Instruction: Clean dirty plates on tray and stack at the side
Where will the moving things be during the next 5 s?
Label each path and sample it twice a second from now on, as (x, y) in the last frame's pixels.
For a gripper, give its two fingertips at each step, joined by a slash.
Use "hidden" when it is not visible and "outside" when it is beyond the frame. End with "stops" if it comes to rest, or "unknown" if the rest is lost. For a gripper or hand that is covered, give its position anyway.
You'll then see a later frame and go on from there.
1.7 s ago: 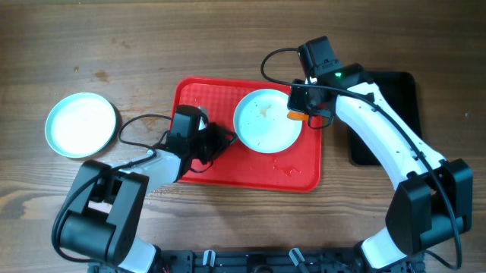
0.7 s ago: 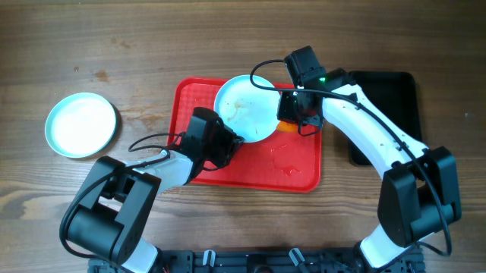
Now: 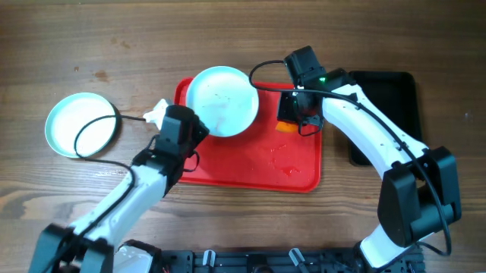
pale blue plate: (222, 101) (126, 112) (82, 128) (83, 124) stops
orange sponge: (286, 117) (286, 117) (286, 117) (286, 117) (311, 114) (367, 110) (380, 110) (368, 106) stops
robot's left gripper: (198, 122)/(198, 122) (113, 139)/(113, 139) (73, 169)/(73, 169) (95, 155)/(94, 138) (130, 112)/(131, 110) (204, 135)/(208, 133) (199, 137)/(212, 132) (199, 124)/(205, 123) (94, 138)/(117, 130) (94, 192)/(147, 205) (78, 194)/(135, 202)
robot's right gripper: (287, 117)/(288, 117) (286, 117)/(286, 117) (285, 117)/(286, 117) (285, 117)/(285, 117) (290, 116)/(290, 116) (386, 111)/(386, 111) (385, 99)/(412, 124) (403, 58)/(439, 81) (373, 54)/(423, 52) stops

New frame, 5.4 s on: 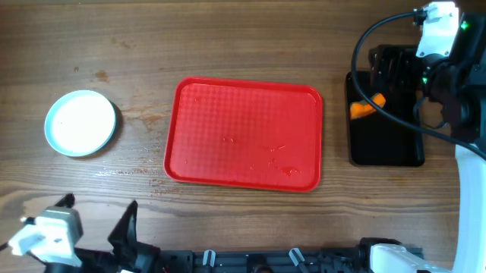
robot's left gripper: (76, 191)/(135, 199) (38, 205)/(103, 203) (77, 149)/(127, 141) (97, 141)/(139, 133) (110, 150)/(148, 140) (119, 146)/(160, 143) (121, 144)/(163, 145) stops
robot's right gripper: (370, 53)/(418, 51) (369, 53)/(417, 51) (369, 53)/(417, 51) (368, 53)/(415, 51) (368, 53)/(415, 51) (368, 53)/(415, 51) (368, 53)/(415, 51) (371, 54)/(420, 50) (396, 109)/(461, 98) (358, 136)/(403, 126) (340, 143)/(380, 135)

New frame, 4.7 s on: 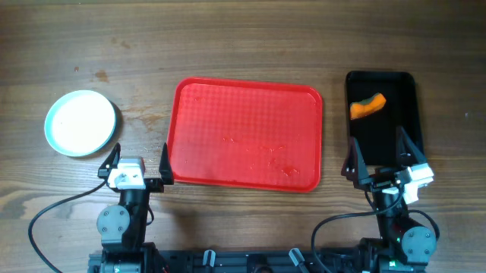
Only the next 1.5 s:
robot's right gripper: (353, 137)/(397, 127) (338, 144)/(380, 135) stops

